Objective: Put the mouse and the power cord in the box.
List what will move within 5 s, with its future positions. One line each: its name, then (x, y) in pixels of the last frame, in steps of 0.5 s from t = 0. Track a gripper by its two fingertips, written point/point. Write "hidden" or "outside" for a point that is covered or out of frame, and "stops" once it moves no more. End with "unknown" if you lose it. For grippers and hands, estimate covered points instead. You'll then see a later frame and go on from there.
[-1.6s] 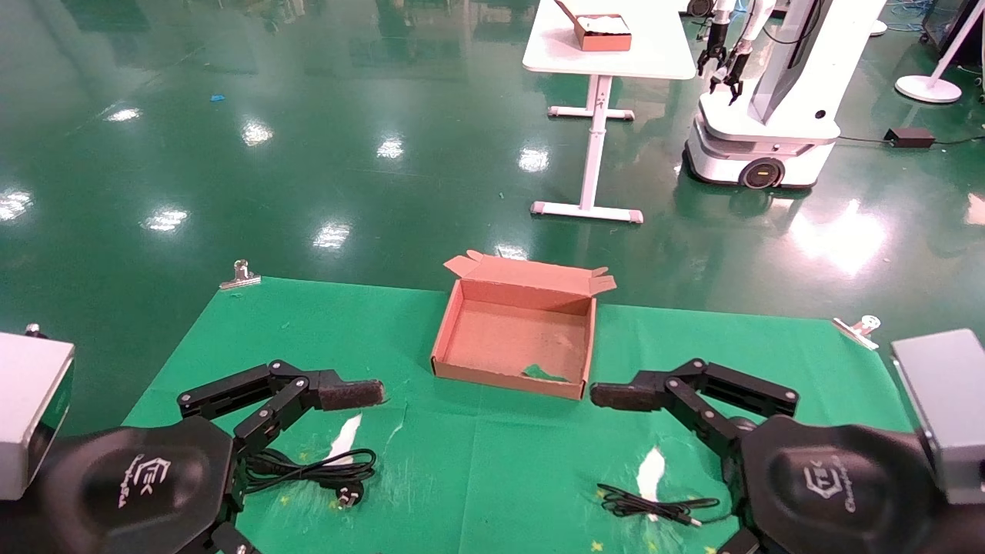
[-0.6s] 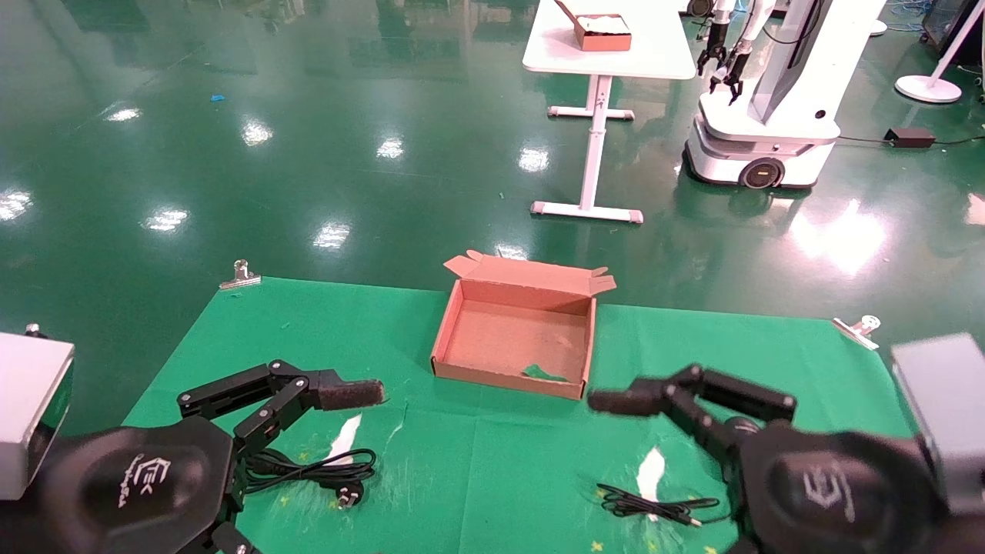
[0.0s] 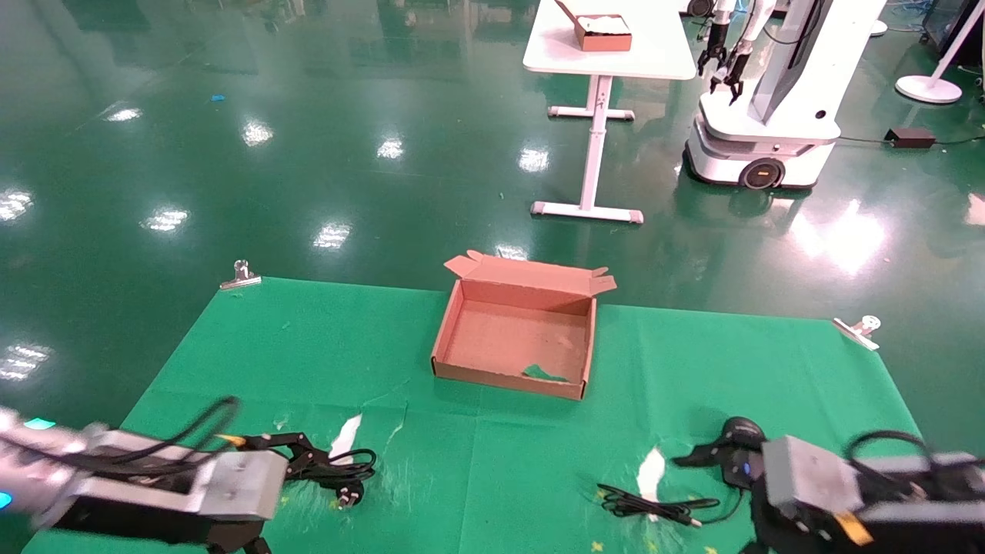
black wired mouse: (742, 443) (742, 443) (742, 443) (742, 443) (742, 443) (742, 443) (735, 434) (699, 389) (502, 309) (513, 317) (525, 327)
bundled black power cord: (306, 474) (306, 474) (306, 474) (306, 474) (307, 475) (310, 480) (321, 455) (369, 325) (434, 162) (434, 193) (450, 234)
robot's left gripper: outside/(354, 476) (305, 503)/(322, 439) (290, 507)/(310, 446) (290, 507)/(308, 450) (297, 499)/(310, 458) (304, 486)/(309, 471) (313, 477)/(315, 468) (373, 332)/(370, 325) (430, 193)/(425, 187) (431, 213)/(427, 206) (462, 243)/(459, 236)
robot's right gripper: (665, 537)/(667, 456) (691, 524)/(681, 456) (689, 520)/(677, 455) (688, 517)/(677, 457) (682, 508)/(674, 466) (676, 495)/(673, 479) (684, 463)/(684, 457) (692, 297)/(693, 291) (557, 240)/(559, 235) (538, 291)/(540, 287) (600, 223)/(607, 212)

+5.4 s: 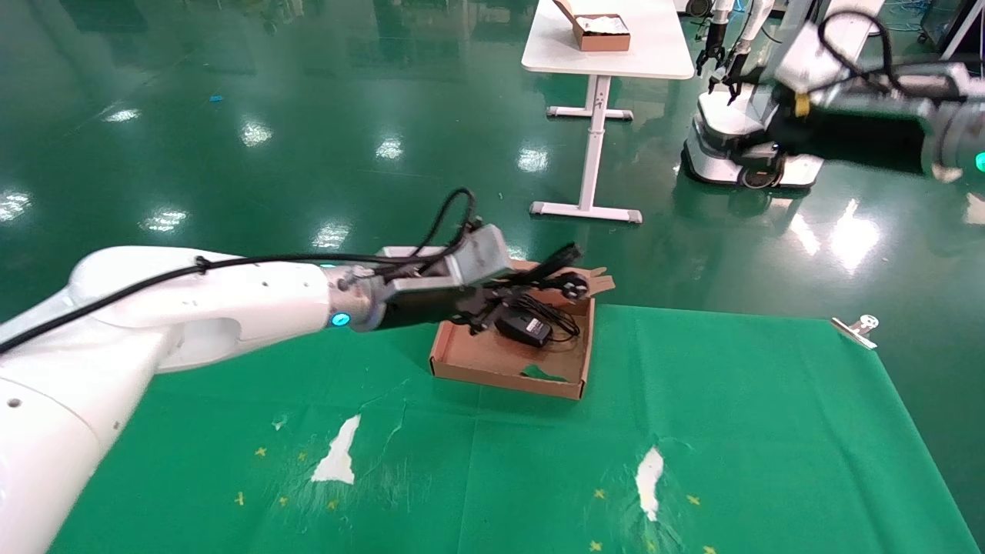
bundled black power cord: (520, 288) (522, 320) (520, 362) stops
robot's left gripper: (514, 285)/(511, 277) (519, 291)/(516, 279) (512, 305)/(499, 277) (486, 331)/(460, 278) (442, 385)/(416, 307) (384, 515)/(377, 390) outside/(367, 425) outside/(369, 416) stops
robot's right gripper: (692, 131)/(713, 99) (693, 141)/(728, 86) (666, 166)/(709, 106) (640, 210)/(682, 148) (616, 298)/(650, 223) (601, 478)/(614, 361) (602, 552)/(607, 412) (601, 533)/(608, 399) (601, 528)/(609, 395) stops

